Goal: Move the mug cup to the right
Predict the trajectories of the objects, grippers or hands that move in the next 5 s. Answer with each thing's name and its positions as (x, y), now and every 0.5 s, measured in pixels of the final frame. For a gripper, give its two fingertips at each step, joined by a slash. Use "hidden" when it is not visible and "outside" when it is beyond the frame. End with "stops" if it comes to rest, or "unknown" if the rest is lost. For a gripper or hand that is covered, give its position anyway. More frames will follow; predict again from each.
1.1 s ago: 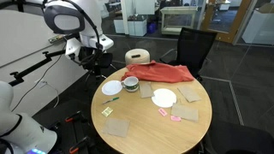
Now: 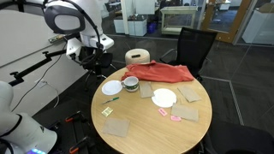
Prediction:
gripper: (100, 79)/(97, 69) (112, 77)/(108, 68) (124, 77)/(119, 70) (129, 80)/(125, 73) (133, 83)/(129, 76) (135, 86)/(131, 79) (136, 88)/(132, 81) (135, 89)/(131, 82) (135, 91)/(131, 85) (134, 90)/(132, 88) (133, 89)/(133, 89)

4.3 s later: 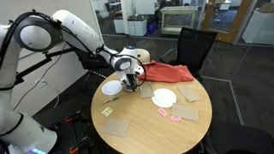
white and green mug: (131, 84) (132, 86) (134, 87) (136, 89) (144, 96) (149, 104) (150, 108) (150, 113) (150, 116) stops
gripper: (134, 91)/(132, 87) (133, 89)/(133, 89) (134, 90)/(133, 89) (139, 94)/(139, 93) (147, 102)/(147, 101) (151, 111)/(151, 110) (152, 115)/(152, 114) (151, 122)/(151, 121) (151, 124)/(151, 123) (152, 126)/(152, 124) (153, 127)/(153, 122)

